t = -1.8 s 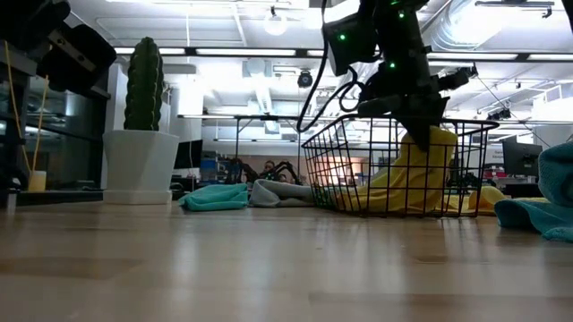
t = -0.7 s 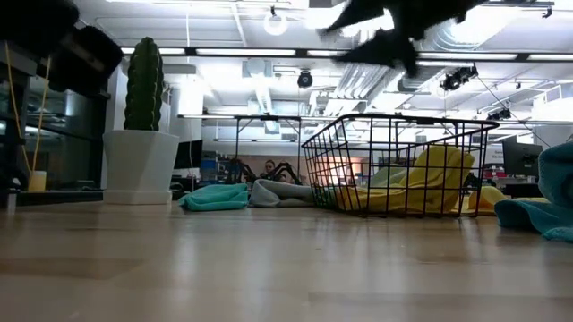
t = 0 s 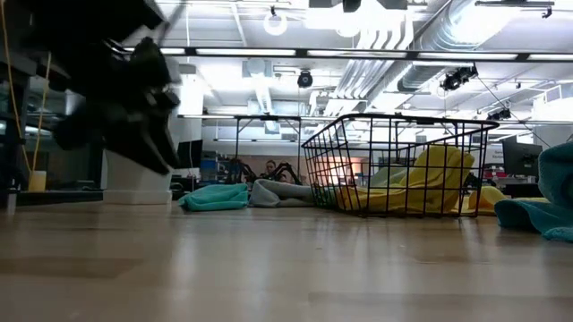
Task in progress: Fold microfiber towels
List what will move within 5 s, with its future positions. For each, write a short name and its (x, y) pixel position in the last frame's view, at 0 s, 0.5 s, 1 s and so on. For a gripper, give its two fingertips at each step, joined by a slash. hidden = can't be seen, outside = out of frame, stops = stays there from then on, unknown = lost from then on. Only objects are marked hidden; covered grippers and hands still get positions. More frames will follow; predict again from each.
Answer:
teal microfiber towel: (215, 198) (215, 198) (196, 186) (177, 164) (159, 126) (155, 184) (156, 186) (160, 171) (164, 160) (158, 156) (157, 156)
robot's left gripper: (178, 158)/(169, 164) (198, 193)/(181, 204) (196, 195)/(195, 196) (168, 98)/(168, 98) outside (158, 110)/(158, 110) (144, 166)/(144, 166) (155, 68)/(155, 68) (144, 65)/(144, 65) (137, 71)/(137, 71) (136, 70)/(136, 70)
robot's right gripper: outside outside outside outside outside (223, 32)/(236, 48) (141, 105)/(168, 104) (148, 79)/(179, 81) (180, 101)/(207, 95) (176, 42)/(204, 39) (170, 60)/(198, 61)

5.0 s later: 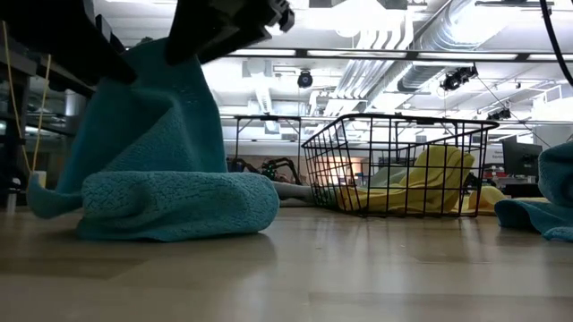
robot's left gripper: (136, 70)/(136, 70) (135, 70)/(135, 70) (136, 71)/(136, 70) (89, 83)/(64, 71) outside (66, 157)/(8, 164) (60, 165)/(0, 172) (68, 179)/(11, 189) (64, 172)/(28, 179) (51, 177)/(25, 182) (53, 183)/outside
robot's right gripper: (170, 60)/(198, 61) (181, 63)/(193, 64) (180, 54)/(180, 54) (192, 56)/(192, 56) (196, 68)/(196, 68) (194, 69)/(194, 69) (190, 69)/(190, 69) (189, 68)/(189, 68) stops

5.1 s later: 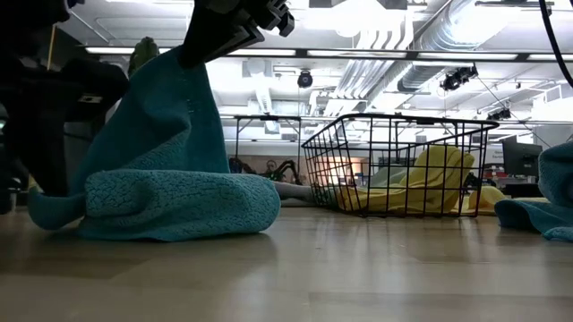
teal microfiber towel: (160, 161) (158, 160) (91, 100) (175, 115) (193, 116) (211, 118) (229, 120) (273, 145) (282, 148) stops
robot's left gripper: (57, 182)/(8, 192) (29, 168)/(28, 168) outside outside outside outside (124, 44)/(123, 44) (81, 85)/(81, 85) (125, 98)/(120, 99) (200, 186)/(175, 197) (206, 226)/(186, 233)
robot's right gripper: (186, 66)/(186, 66) (186, 58)/(186, 58) outside outside (314, 6)/(314, 6) (316, 7)/(316, 7) (306, 33)/(306, 33) (306, 53)/(306, 53) (304, 39)/(304, 39) stops

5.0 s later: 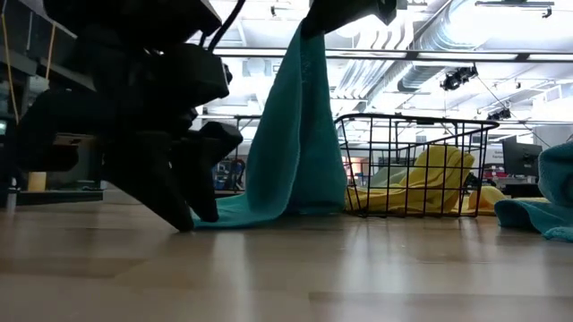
teal microfiber towel: (282, 148) (266, 157) (175, 184) (157, 168) (189, 106) (199, 98) (207, 130) (171, 165) (161, 176) (168, 184) (184, 201)
robot's left gripper: (206, 226)/(186, 233) (96, 220)/(95, 220) outside outside (88, 2)/(88, 2) outside (113, 54)/(113, 54) outside outside (64, 128)/(64, 128) (105, 161)/(105, 161)
robot's right gripper: (303, 38)/(303, 38) (306, 43)/(306, 43) (308, 147)/(308, 147) (312, 128)/(312, 128) (292, 5)/(292, 5) (295, 24)/(295, 24) (294, 56)/(294, 56) (296, 131)/(296, 131) (342, 145)/(342, 145) (293, 146)/(293, 146) (305, 165)/(305, 165)

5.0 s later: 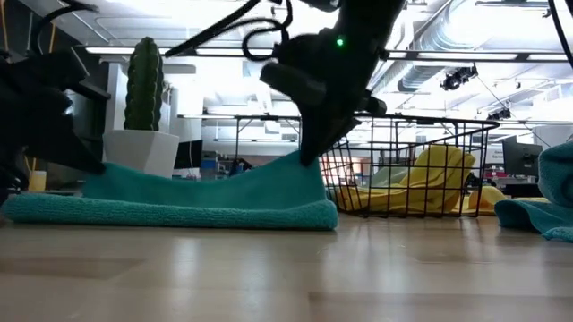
yellow microfiber towel: (415, 184) (424, 185) (432, 186) (437, 186) stops
teal microfiber towel: (184, 201) (178, 206) (173, 211) (167, 214) (157, 215) (145, 215) (133, 216) (143, 216) (141, 209) (134, 206) (134, 213)
black wire basket: (399, 165) (410, 165) (420, 165) (426, 165) stops
robot's left gripper: (105, 161)/(105, 161) (99, 168)/(100, 169) (99, 145)/(99, 146) (51, 135)/(26, 133) (22, 209)/outside outside outside outside outside outside outside
robot's right gripper: (305, 165)/(305, 165) (304, 167)/(305, 167) (278, 139)/(294, 139) (281, 118)/(292, 121) (278, 120)/(288, 122) (285, 203)/(284, 190) (293, 235)/(291, 224) (327, 253)/(327, 253) (297, 165)/(297, 165) (287, 188)/(287, 188) (280, 187)/(282, 187)

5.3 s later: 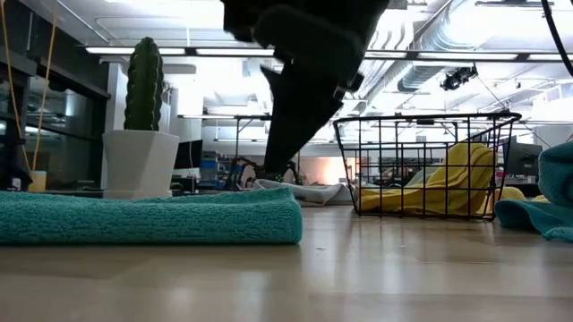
teal microfiber towel: (134, 217) (134, 217) (134, 217) (134, 218) (150, 218) (204, 215) (220, 211) (196, 195) (167, 184) (140, 185) (133, 187)
robot's left gripper: outside outside outside outside outside outside (3, 235)/(1, 236) stops
robot's right gripper: (270, 172)/(278, 166) (370, 201)/(381, 190) (272, 202)/(309, 216) (254, 223)/(295, 244) (321, 256)/(323, 256) (426, 212)/(426, 212) (391, 200)/(391, 200) (314, 103)/(314, 103) (204, 89)/(204, 89) (109, 114)/(109, 114) (101, 120)/(101, 120)

